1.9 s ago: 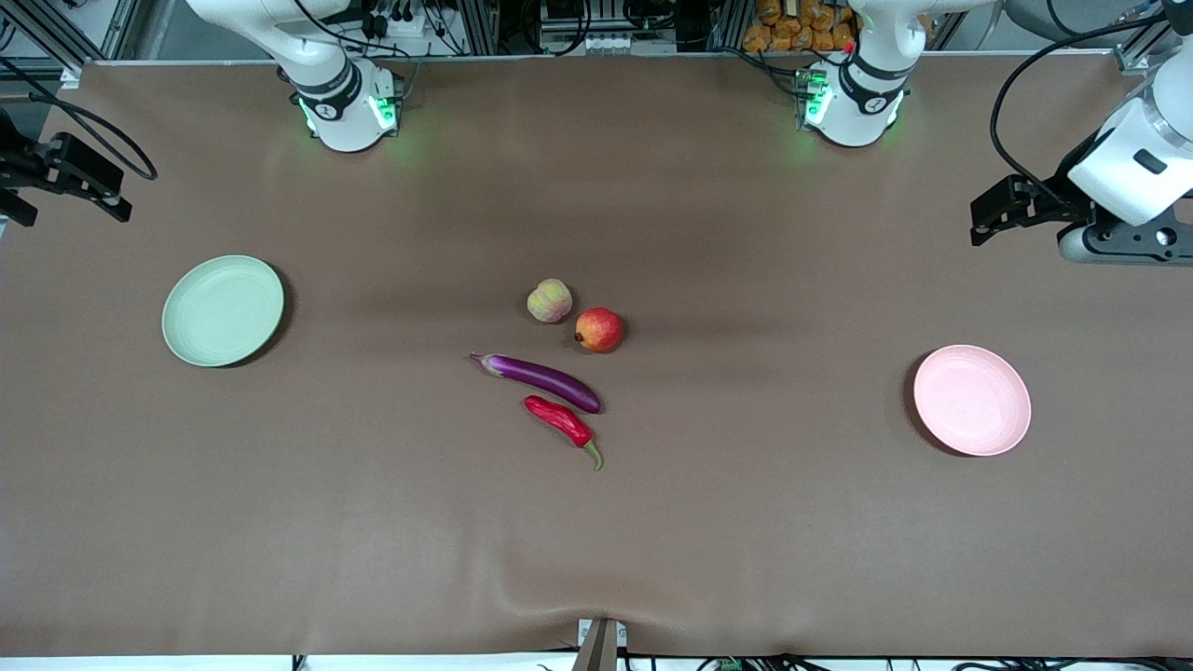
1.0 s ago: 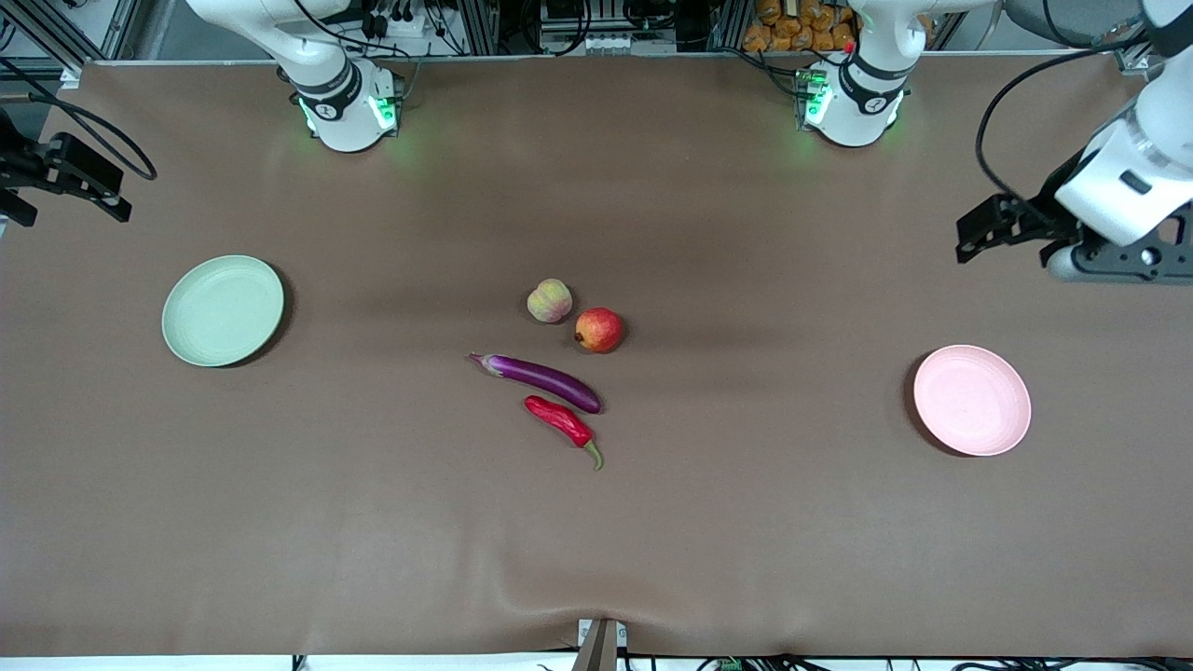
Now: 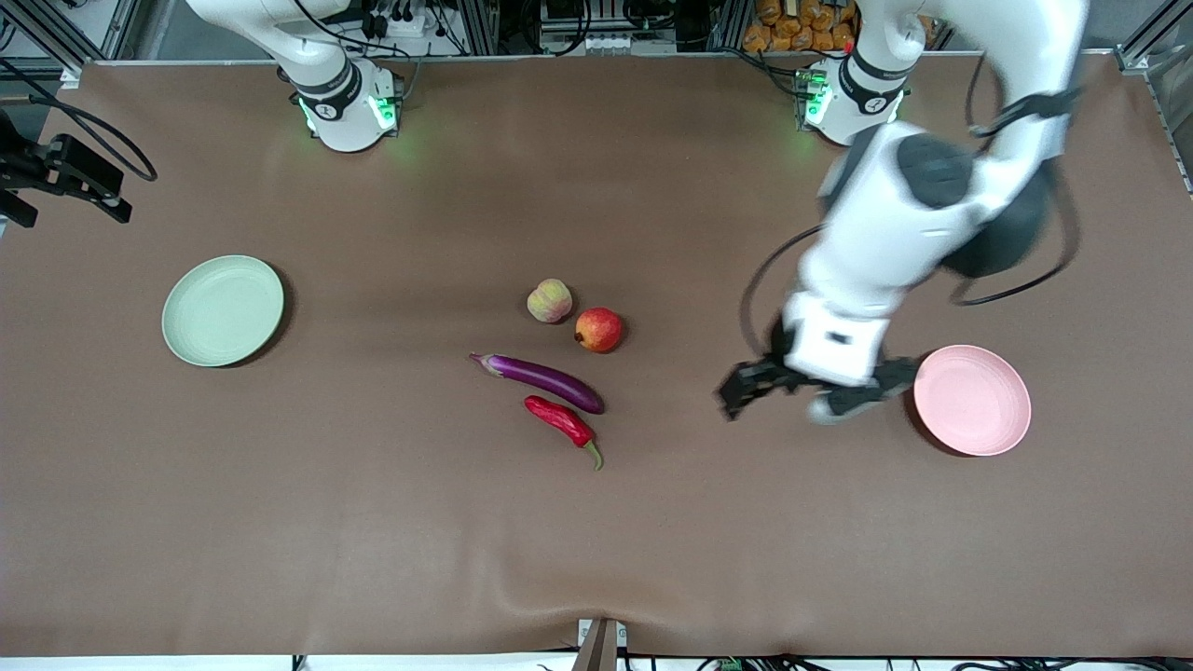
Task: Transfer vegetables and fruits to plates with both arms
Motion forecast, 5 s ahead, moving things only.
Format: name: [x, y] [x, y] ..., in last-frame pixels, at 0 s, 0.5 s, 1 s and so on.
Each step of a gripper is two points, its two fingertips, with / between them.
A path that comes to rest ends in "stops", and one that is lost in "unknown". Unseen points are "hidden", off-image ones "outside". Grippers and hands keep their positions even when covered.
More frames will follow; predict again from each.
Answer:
purple eggplant: [541, 380] [541, 380] [541, 380] [541, 380] [541, 380] [541, 380] [547, 382] [562, 388] [577, 393] [671, 432] [825, 482]
robot's left gripper: [732, 414]/[786, 390] [606, 431]/[637, 388] [530, 365]/[553, 323] [521, 378]/[541, 340] [524, 383]/[544, 347] [525, 387]/[545, 352] [526, 384]/[542, 358] [524, 383]/[533, 369] [534, 391]/[541, 375] [641, 439]/[643, 419] [815, 495]/[814, 471]

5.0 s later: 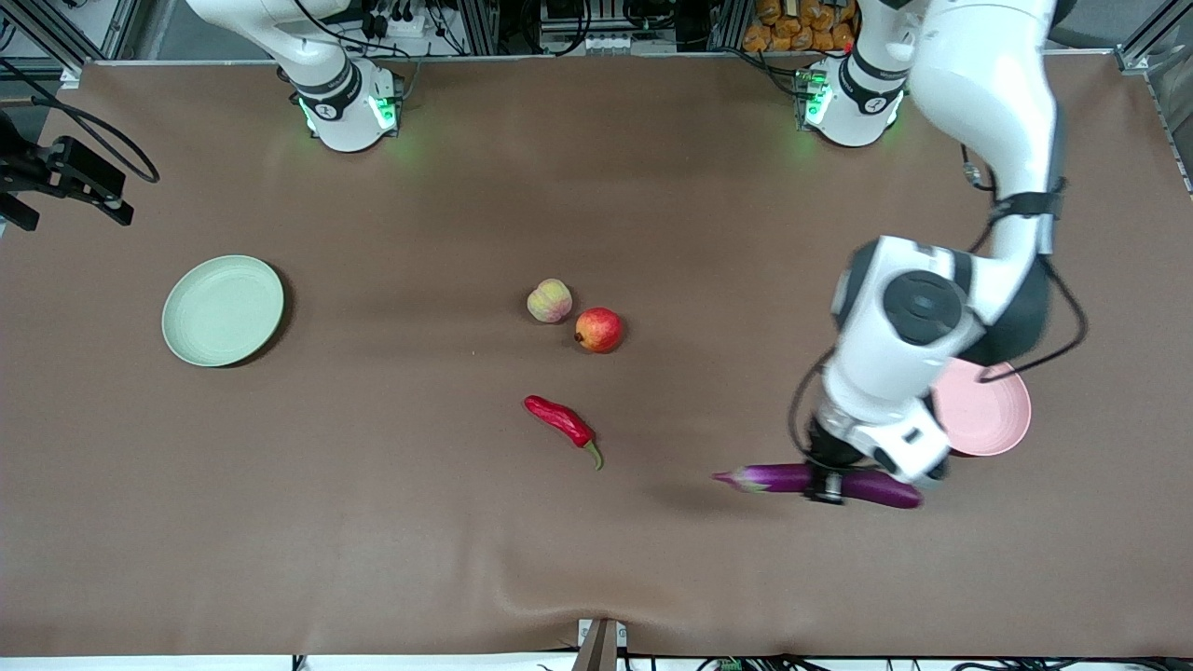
purple eggplant: [824, 483] [848, 464] [870, 433] [899, 411] [936, 409] [963, 408] [984, 408] [996, 405] [997, 399] stops
pale green-pink peach: [550, 300] [550, 300] [550, 300] [550, 300] [550, 300] hidden hidden hidden hidden [364, 315] [267, 317]
robot's left gripper: [809, 494]/[809, 470] [852, 477]/[861, 456] [861, 432]/[879, 420] [884, 388]/[904, 379] [930, 392]/[952, 387] [963, 404]/[986, 402] [980, 406]/[1003, 406] [988, 404]/[1010, 404] [986, 395]/[1008, 395] [987, 392]/[1010, 392] [974, 391]/[1020, 391]
robot's right gripper: [41, 224]/[129, 219] [41, 226]/[128, 220] [80, 252]/[162, 246] [226, 308]/[293, 293] [398, 319]/[456, 307] [511, 308]/[561, 295] [526, 298]/[573, 289] [523, 303]/[569, 296] [525, 307]/[565, 301] [376, 314]/[424, 314] [201, 334]/[248, 332]

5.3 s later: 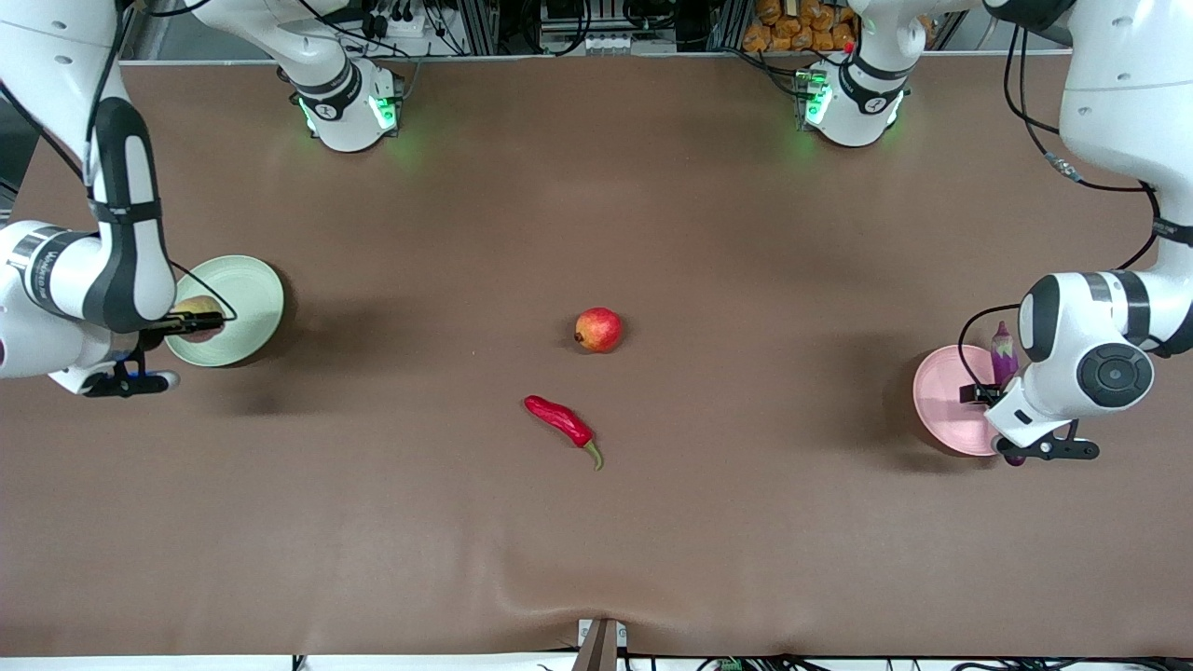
pale green-pink peach: [198, 319] [183, 296] [192, 289] [200, 286] [205, 289] [205, 289] hidden hidden hidden hidden [205, 289]
red chili pepper: [563, 423] [563, 423] [563, 423] [563, 423] [563, 423] [563, 423] [563, 423] [564, 421] [576, 434] [647, 480] [798, 511]
robot's left gripper: [973, 399]/[1032, 401] [923, 399]/[985, 395] [796, 400]/[851, 383] [681, 430]/[729, 405] [583, 452]/[626, 434] [557, 435]/[598, 419] [556, 440]/[597, 424] [568, 439]/[585, 432] [565, 449]/[582, 442] [659, 516]/[673, 503] [818, 541]/[831, 525]
robot's right gripper: [173, 323]/[217, 320] [162, 299]/[201, 295] [175, 295]/[214, 291] [168, 301]/[212, 295] [155, 316]/[203, 305] [190, 321]/[246, 315] [230, 324]/[289, 319] [255, 321]/[313, 319] [263, 317]/[321, 317] [371, 307]/[426, 316] [499, 306]/[548, 323]

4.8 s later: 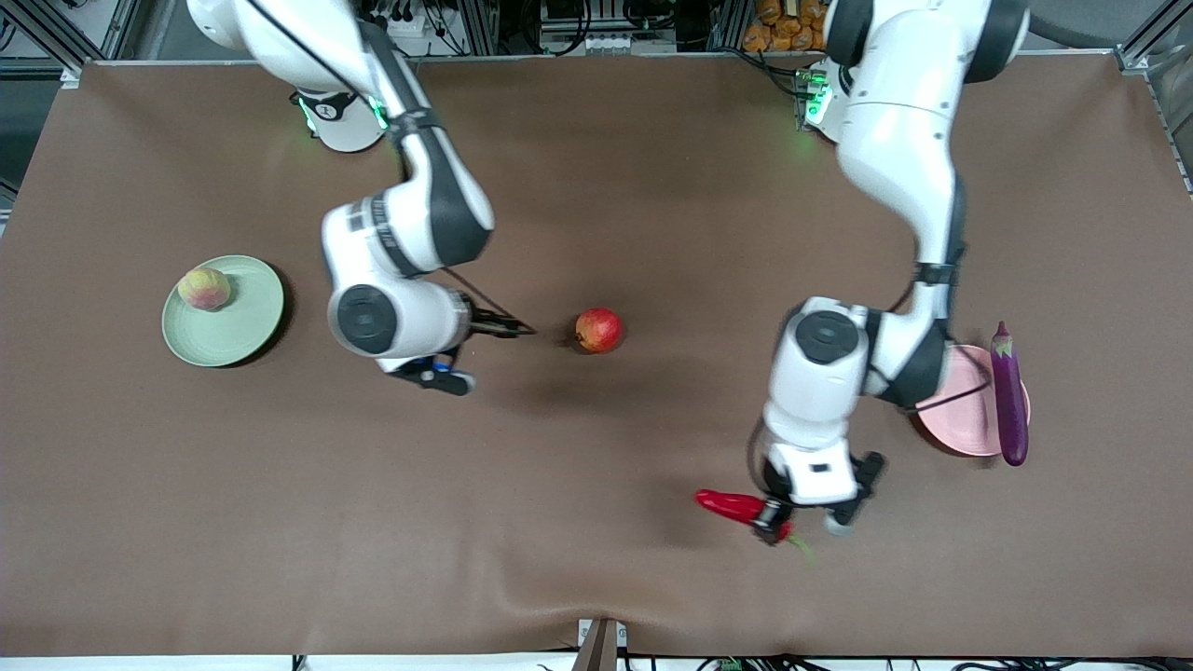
red chili pepper: [749, 513] [856, 488] [935, 446] [954, 413] stops
red pomegranate: [598, 330] [598, 330] [598, 330] [598, 330] [598, 330] [552, 342] [434, 354] [310, 351] [245, 331] [250, 318] [251, 313]
robot's left gripper: [770, 543]/[781, 526] [876, 521]/[893, 509] [941, 473]/[962, 468] [950, 438]/[972, 439] [949, 433]/[983, 436] [947, 442]/[1006, 447] [940, 434]/[1004, 436] [963, 378]/[1033, 377] [984, 294]/[1058, 292] [1003, 246]/[1081, 244] [1026, 241]/[1106, 238]
robot's right gripper: [459, 308]/[510, 322] [553, 304]/[598, 326] [578, 313]/[613, 344] [590, 305]/[625, 336] [585, 308]/[618, 338] [571, 323]/[599, 350] [412, 342]/[453, 359] [279, 341]/[322, 344] [222, 327]/[263, 323] [230, 315]/[268, 312] [231, 311]/[271, 308]

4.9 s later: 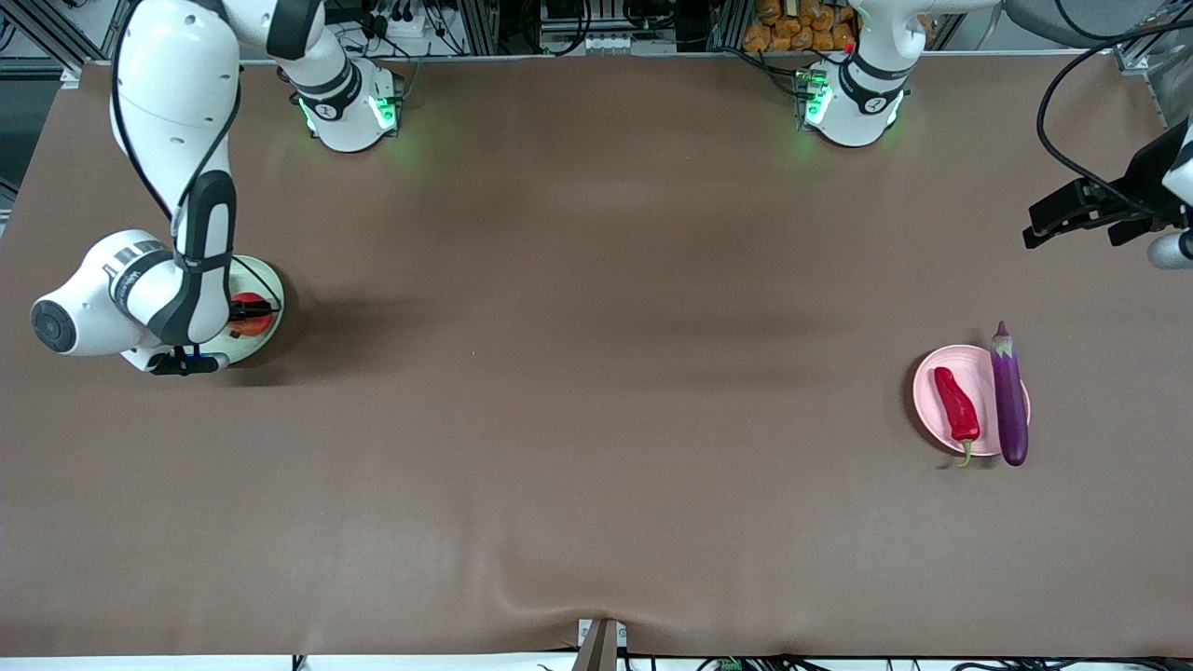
robot's left gripper: [1027, 243]/[1105, 240] [1019, 246]/[1100, 243] [1011, 260]/[1090, 257] [998, 259]/[1078, 257] [972, 255]/[1051, 256] [973, 253]/[1050, 254] [970, 234]/[1049, 236] [979, 228]/[1059, 229] [983, 224]/[1063, 225] stops
robot's right gripper: [229, 311]/[267, 308] [237, 321]/[278, 315] [190, 362]/[237, 350] [168, 362]/[220, 350] [143, 371]/[199, 358] [95, 369]/[156, 358] [8, 273]/[79, 267] [25, 204]/[102, 207] [15, 199]/[99, 206] outside/[85, 204] [5, 202]/[91, 204]

